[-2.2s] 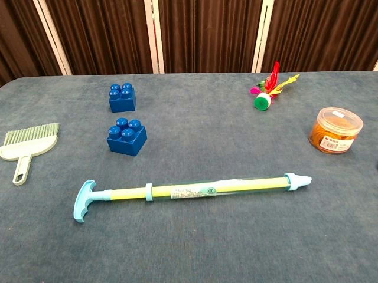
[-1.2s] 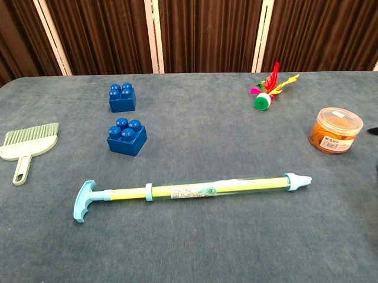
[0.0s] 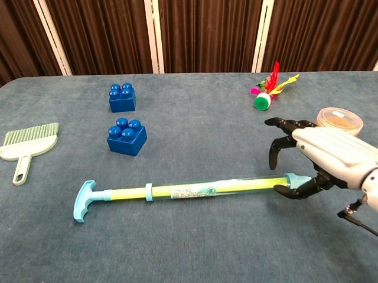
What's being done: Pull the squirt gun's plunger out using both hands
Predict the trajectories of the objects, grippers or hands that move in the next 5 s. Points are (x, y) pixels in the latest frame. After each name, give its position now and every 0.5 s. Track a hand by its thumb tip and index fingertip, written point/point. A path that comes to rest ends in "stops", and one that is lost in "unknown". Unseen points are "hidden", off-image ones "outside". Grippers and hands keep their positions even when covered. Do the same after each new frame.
blue and yellow squirt gun: (191, 191) (191, 191) (193, 188) (200, 184) (200, 185) (198, 184) (205, 178) (216, 170) (222, 165) (222, 163) (223, 158)
blue toy building block: (127, 137) (127, 137) (127, 137) (127, 137) (127, 137) (127, 137) (132, 135) (135, 134) (134, 133) stops
left robot hand: outside outside outside outside outside (85, 184)/(95, 149) (118, 184)/(123, 165) (123, 180)/(124, 170) (120, 179)/(120, 169) (119, 182)/(115, 165) (113, 171)/(113, 161)
right robot hand: (274, 187)/(272, 169) (266, 188)/(265, 170) (264, 196)/(263, 179) (267, 195)/(269, 179) (268, 197)/(270, 181) (265, 193)/(267, 175) (270, 185)/(273, 168) (280, 176)/(283, 158) (286, 169)/(288, 152) (287, 168)/(290, 150) (291, 163)/(293, 146)

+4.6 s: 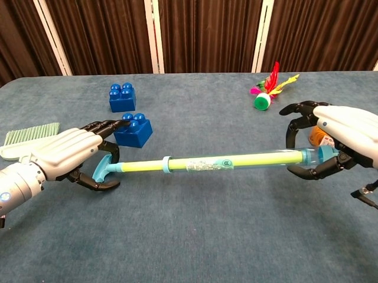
blue and yellow squirt gun: (222, 162) (223, 157) (224, 154) (225, 150) (231, 140) (238, 130) (243, 125) (251, 127) (244, 138) (232, 162) (232, 180)
left robot hand: (119, 183)/(115, 165) (111, 167)/(112, 160) (107, 168)/(109, 161) (100, 166)/(103, 159) (90, 160)/(92, 151) (78, 152)/(81, 142) (67, 147)/(70, 137) (68, 150)/(73, 138) (65, 152)/(83, 131) (60, 163)/(83, 115) (64, 171)/(78, 104)
right robot hand: (287, 168)/(291, 150) (292, 162)/(294, 144) (305, 156)/(307, 139) (321, 148)/(322, 132) (341, 137)/(343, 122) (362, 126)/(364, 111) (374, 119)/(377, 104) outside outside outside outside

